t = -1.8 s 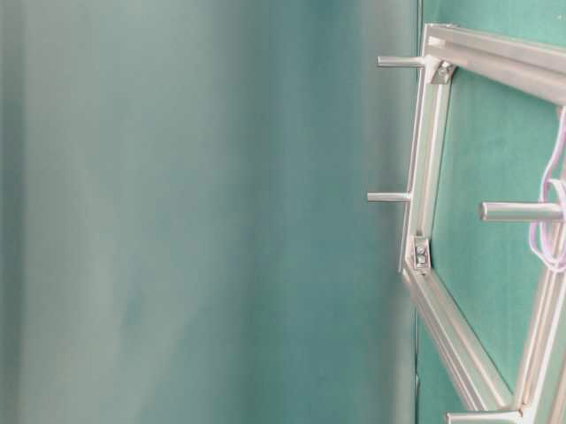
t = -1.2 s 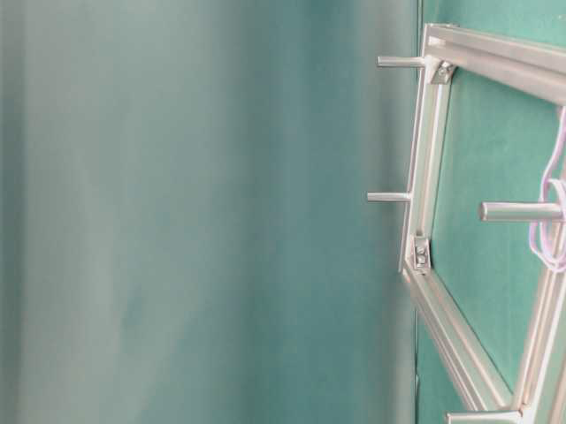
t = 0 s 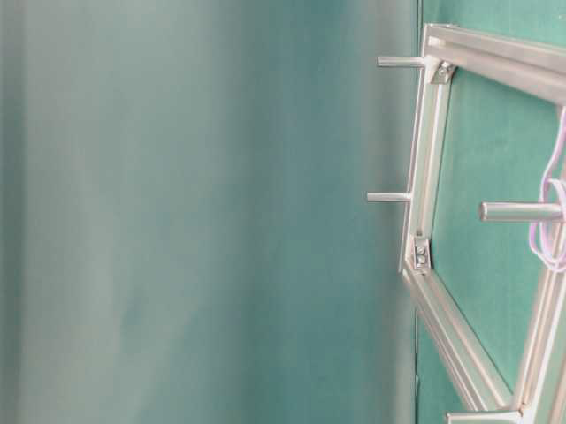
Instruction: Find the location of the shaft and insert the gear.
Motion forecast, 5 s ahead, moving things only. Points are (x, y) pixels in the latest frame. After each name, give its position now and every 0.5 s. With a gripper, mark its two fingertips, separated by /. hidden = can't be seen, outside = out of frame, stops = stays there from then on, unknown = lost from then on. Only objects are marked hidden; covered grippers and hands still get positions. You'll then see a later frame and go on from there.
large blue gear: hidden hidden hidden hidden hidden hidden hidden hidden hidden (448, 4) (451, 19)

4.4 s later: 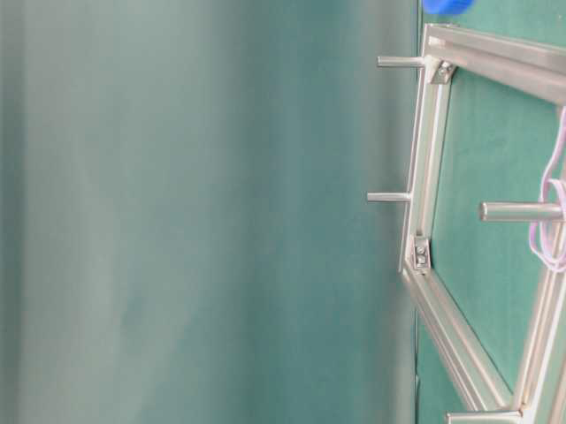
large blue gear: (447, 2) (450, 16) (444, 64) (427, 158) (466, 167) (468, 194) (470, 221) (472, 237) (474, 217) (477, 198) (477, 185)
robot's right gripper: outside outside (436, 60)/(404, 72) (411, 160)/(384, 151) (455, 169)/(421, 159) (450, 186)/(418, 173) (459, 239)/(425, 220) (464, 247)/(429, 227) (527, 233)/(476, 220) (487, 187)/(446, 179) (467, 181)/(434, 169)

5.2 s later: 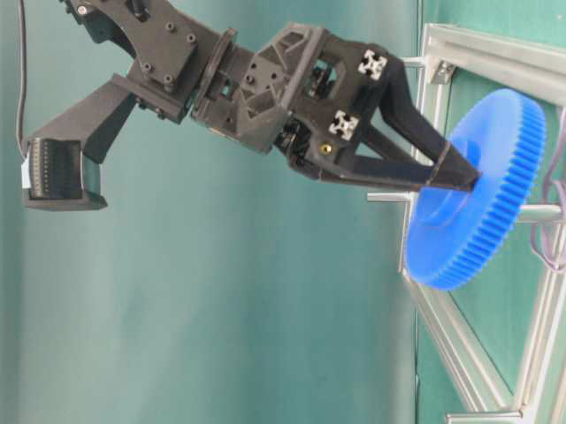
large blue gear: (475, 189) (470, 213) (488, 215) (488, 213) (487, 211) (491, 208) (501, 202) (516, 201) (531, 201) (540, 201) (545, 201)
robot's right gripper: (462, 190)/(430, 177) (460, 218)/(428, 202) (482, 213)/(444, 200) (476, 207)/(441, 192) (483, 195)/(447, 182) (486, 193)/(451, 180) (500, 188)/(461, 175) (507, 188)/(467, 174) (538, 196)/(492, 181) (546, 201)/(489, 182) (506, 202)/(457, 184)

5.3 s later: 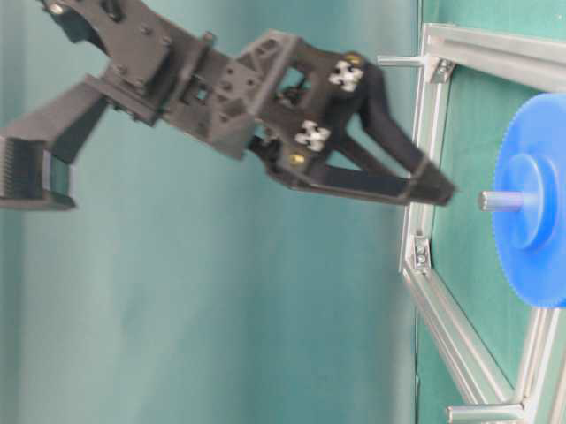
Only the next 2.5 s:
robot's right gripper: (443, 200)/(406, 184) (411, 152)/(382, 146) (393, 65)/(371, 77) (398, 8)/(375, 31) outside/(383, 10) outside/(390, 4)

